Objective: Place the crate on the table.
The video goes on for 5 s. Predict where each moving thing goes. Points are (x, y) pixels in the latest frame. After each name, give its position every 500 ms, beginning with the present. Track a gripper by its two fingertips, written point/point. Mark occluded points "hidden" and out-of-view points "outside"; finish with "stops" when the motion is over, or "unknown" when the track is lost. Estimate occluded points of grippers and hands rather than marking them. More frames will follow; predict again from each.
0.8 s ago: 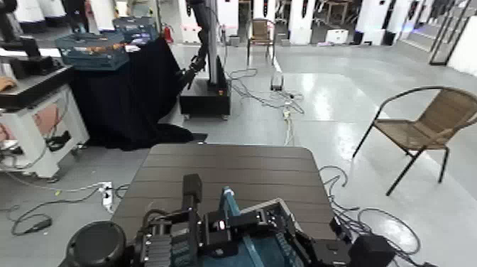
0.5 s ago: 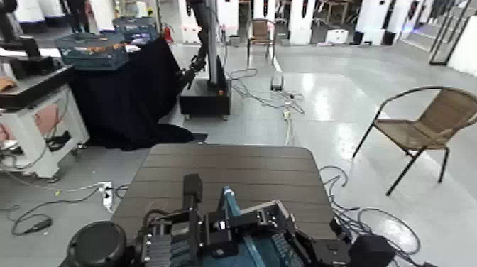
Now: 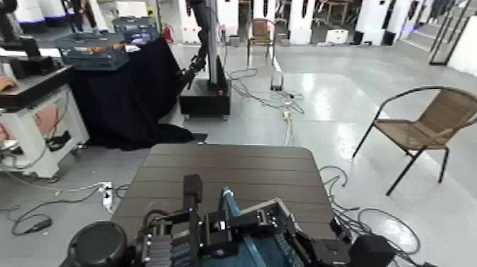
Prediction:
blue crate with handle: (242, 257) (241, 245) (239, 234) (237, 230) (234, 228) (234, 229) (236, 233) stops
robot's left gripper: (280, 223)/(280, 222) (277, 213)/(277, 212) (273, 197)/(273, 196) (270, 192)/(270, 192) (266, 191)/(267, 191) (264, 194)/(264, 191) (255, 203)/(257, 188) (238, 206)/(242, 187) (197, 186)/(211, 176) (146, 175)/(176, 172) (122, 192)/(165, 193)

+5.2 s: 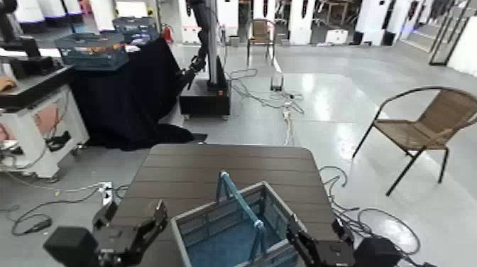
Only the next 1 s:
robot's left gripper: (115, 207)/(162, 207) (122, 229)/(170, 229) (123, 230)/(171, 231)

